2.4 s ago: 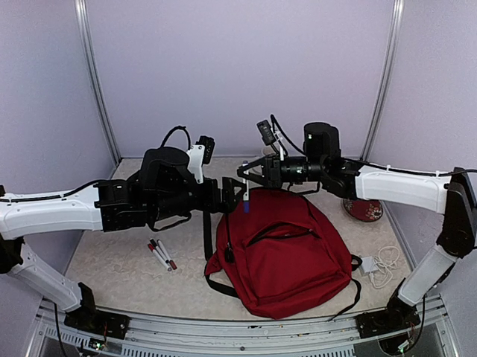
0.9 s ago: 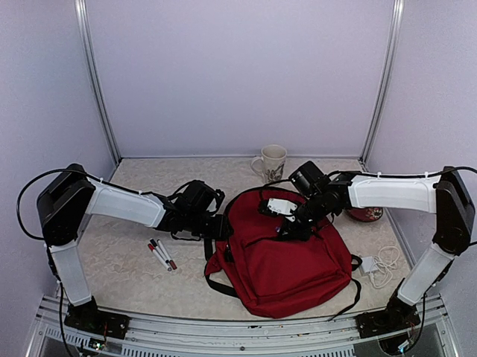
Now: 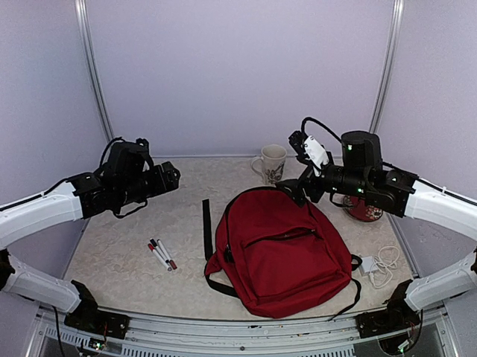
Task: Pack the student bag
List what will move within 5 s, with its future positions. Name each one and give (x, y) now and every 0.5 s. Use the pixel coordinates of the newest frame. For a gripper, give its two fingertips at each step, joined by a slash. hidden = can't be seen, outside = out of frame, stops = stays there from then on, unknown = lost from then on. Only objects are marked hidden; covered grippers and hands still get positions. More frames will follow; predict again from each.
white marker with red cap: (160, 257) (160, 257) (160, 257) (161, 257) (162, 257) (149, 262) stops
white marker with dark blue cap: (160, 251) (160, 251) (160, 251) (161, 251) (162, 251) (153, 256) stops
robot's left gripper: (155, 183)/(179, 174) (136, 256)/(150, 251) (146, 261)/(158, 256) (147, 259)/(160, 254) (151, 256)/(164, 251) (145, 263)/(156, 260) (135, 255)/(148, 251) (140, 258)/(147, 256) (142, 261)/(149, 259) (143, 248)/(143, 248) (186, 171)/(186, 171)
robot's right gripper: (277, 184)/(298, 159) (273, 194)/(293, 172) (274, 199)/(295, 176) (275, 199)/(295, 176) (275, 200)/(296, 177) (277, 198)/(297, 175) (277, 199)/(297, 176) (277, 199)/(297, 176) (277, 199)/(297, 176) (276, 199)/(297, 176) (261, 176)/(274, 155)

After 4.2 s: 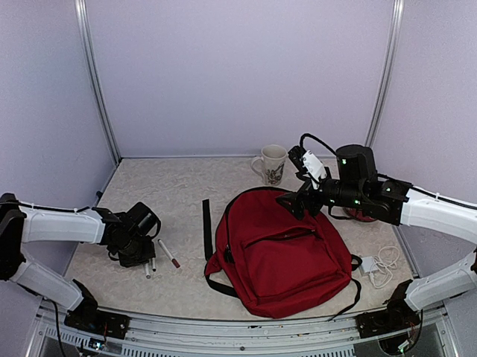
white marker with red cap: (145, 262) (145, 262) (145, 262) (145, 262) (145, 262) (147, 265) (160, 278) (172, 286) (177, 289) hidden hidden
white marker with dark blue cap: (153, 256) (153, 256) (153, 256) (153, 256) (153, 256) (153, 256) hidden hidden hidden (162, 254) hidden
robot's left gripper: (145, 260)/(146, 259) (151, 223)/(151, 223) (168, 179)/(177, 176) (128, 260)/(143, 254) (138, 265)/(148, 262) (143, 263)/(145, 263) (160, 278)/(162, 277) (173, 288)/(175, 289) (178, 280)/(178, 280) (164, 297)/(181, 299) (176, 298)/(178, 298)
robot's right gripper: (277, 199)/(297, 176) (275, 195)/(294, 172) (258, 170)/(271, 150) (257, 180)/(270, 162) (258, 191)/(273, 172) (259, 191)/(273, 172) (249, 205)/(262, 187) (238, 242)/(252, 225) (220, 253)/(236, 237) stops

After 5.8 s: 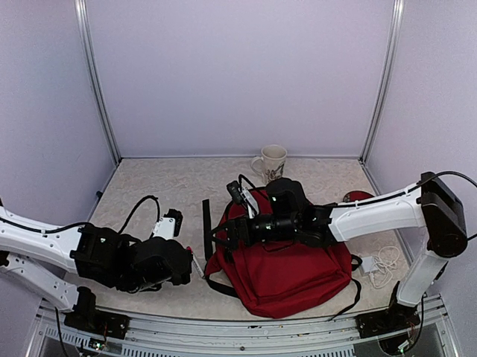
white marker with red cap: (195, 263) (195, 263) (195, 263) hidden hidden hidden (205, 253) hidden (186, 275) (186, 282) (187, 286)
white marker with dark blue cap: hidden hidden (162, 254) (162, 254) (162, 254) (162, 254) (162, 254) (159, 257) (154, 260) stops
white marker with brown cap: hidden hidden (168, 254) (168, 254) (168, 254) (168, 254) (168, 254) (165, 258) (160, 263) stops
robot's left gripper: (191, 257)/(191, 257) (141, 247)/(166, 239) (128, 242)/(156, 231) (128, 242)/(156, 232) (127, 241)/(154, 231) (130, 242)/(158, 233) (130, 242)/(158, 234) (130, 243)/(158, 235) stops
robot's right gripper: (208, 236)/(224, 230) (193, 227)/(209, 221) (184, 261)/(197, 251) (193, 260)/(193, 259) (191, 264)/(196, 259) (191, 264)/(200, 256) (194, 247)/(206, 237) (197, 255)/(204, 250) (189, 280)/(195, 273) (188, 293)/(195, 281) (182, 292)/(188, 278)

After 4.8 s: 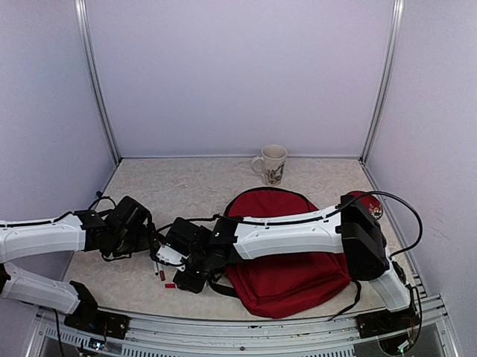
white marker with red cap: (186, 286) (189, 286) (205, 297) (219, 306) (219, 307) (212, 307) (211, 271) (272, 220) (284, 221) (293, 231) hidden
robot's left gripper: (127, 244)/(155, 237) (126, 244)/(153, 237) (125, 244)/(153, 236) (124, 243)/(152, 235) (124, 242)/(152, 234) (124, 242)/(152, 234) (124, 242)/(152, 234) (163, 227)/(190, 224) (213, 231)/(238, 232) (235, 230)/(235, 230) (235, 228)/(236, 228)
robot's right gripper: (180, 288)/(186, 276) (191, 289)/(192, 285) (211, 303)/(212, 301) (221, 311)/(224, 305) (222, 309)/(222, 306) (215, 310)/(216, 307) (206, 283)/(207, 281) (277, 217)/(279, 216) (286, 227)/(287, 226) (294, 234)/(295, 232) (298, 245)/(298, 243)

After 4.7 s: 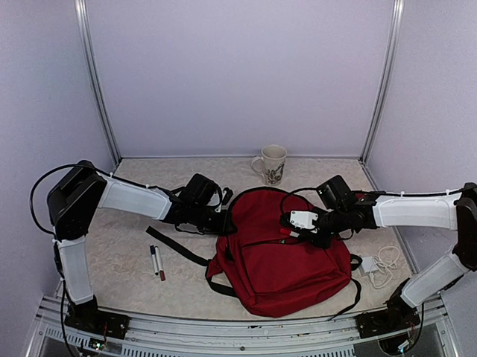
white marker with dark blue cap: (154, 260) (154, 260) (154, 260) (154, 260) (154, 260) (153, 260) (151, 260) (152, 261) (151, 261) (151, 249) (174, 214)
robot's left gripper: (235, 230)/(235, 230) (236, 227)/(236, 227) (220, 208)/(244, 211) (153, 220)/(180, 220) (133, 249)/(147, 244) (145, 250)/(156, 247) (142, 248)/(156, 244) (140, 250)/(149, 248) (142, 252)/(151, 249) (147, 250)/(148, 249) (178, 177)/(180, 176)
robot's right gripper: (299, 237)/(299, 236) (296, 247)/(295, 235) (283, 220)/(286, 197) (269, 186)/(281, 173) (270, 199)/(282, 188) (274, 199)/(285, 187) (273, 202)/(284, 190) (270, 205)/(282, 193) (270, 205)/(282, 193) (270, 204)/(281, 192) (253, 197)/(260, 182)

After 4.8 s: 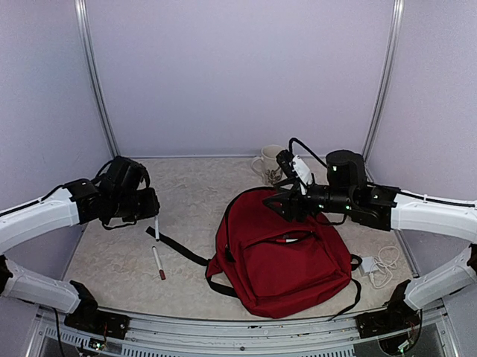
white marker with dark blue cap: (157, 222) (213, 194) (238, 188) (267, 203) (291, 237) hidden (289, 237) stops
robot's left gripper: (155, 207)/(157, 207) (216, 168)/(218, 168) (226, 166)/(229, 167) (202, 197)/(229, 196) (213, 238)/(235, 240) (230, 238)/(230, 238) (230, 236)/(231, 236) (182, 199)/(207, 197) (136, 267)/(161, 263) (151, 264)/(162, 263) (155, 264)/(157, 263)
robot's right gripper: (263, 202)/(273, 188) (226, 200)/(231, 185) (219, 193)/(219, 192) (261, 221)/(261, 220) (284, 240)/(284, 238) (293, 239)/(292, 231) (289, 229)/(290, 209) (279, 204)/(286, 180) (271, 210)/(280, 192) (270, 212)/(278, 195) (268, 214)/(277, 196)

